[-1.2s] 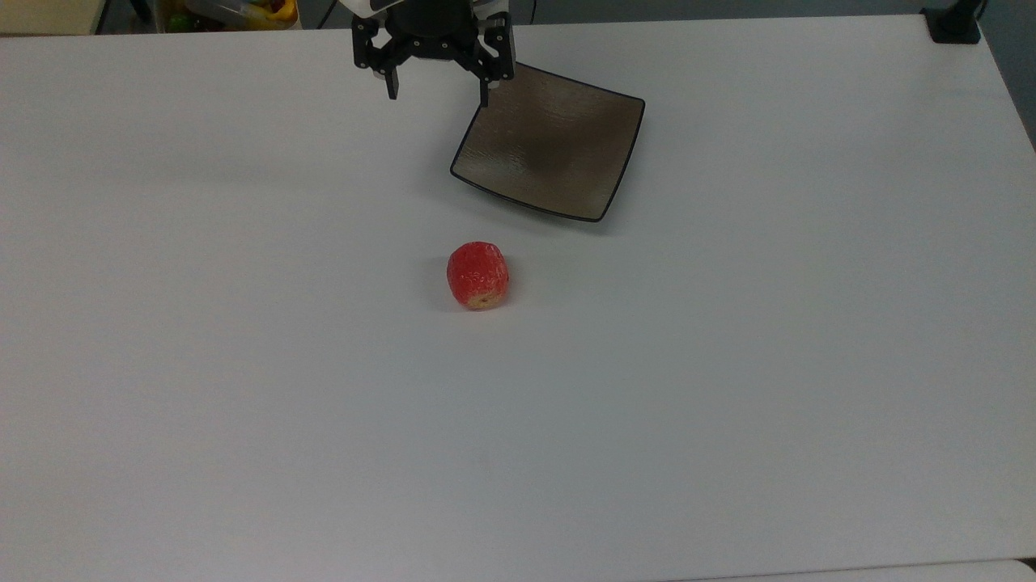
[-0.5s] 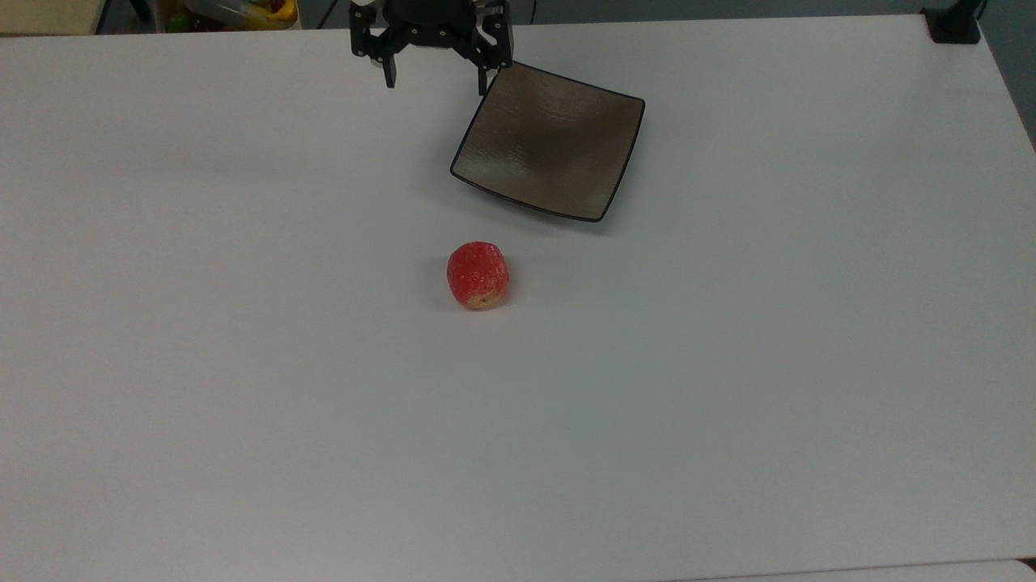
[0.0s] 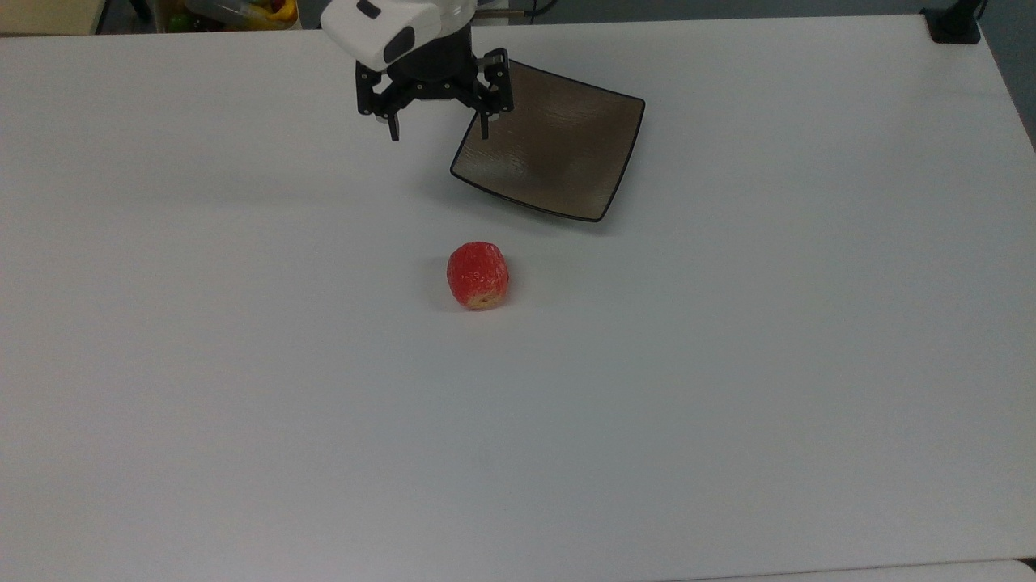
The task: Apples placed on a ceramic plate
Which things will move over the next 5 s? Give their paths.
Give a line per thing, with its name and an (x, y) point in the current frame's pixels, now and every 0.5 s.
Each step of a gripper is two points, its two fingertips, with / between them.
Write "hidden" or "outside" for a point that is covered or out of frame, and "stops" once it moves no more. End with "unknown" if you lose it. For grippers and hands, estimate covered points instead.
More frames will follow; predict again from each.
red apple: (477, 276) (477, 276) (477, 276) (472, 278) (467, 278) (461, 267) (494, 182) (531, 137) (535, 129) (530, 142) (541, 145)
black two-finger gripper: (395, 139)/(486, 137) (403, 208)/(487, 200) (415, 253)/(495, 242) (430, 274)/(501, 266) (436, 285)/(499, 280) (432, 272)/(495, 268) (464, 182)/(527, 177) (493, 156)/(564, 148) (505, 146)/(580, 137) (494, 119)/(576, 117) (440, 96)/(530, 107)

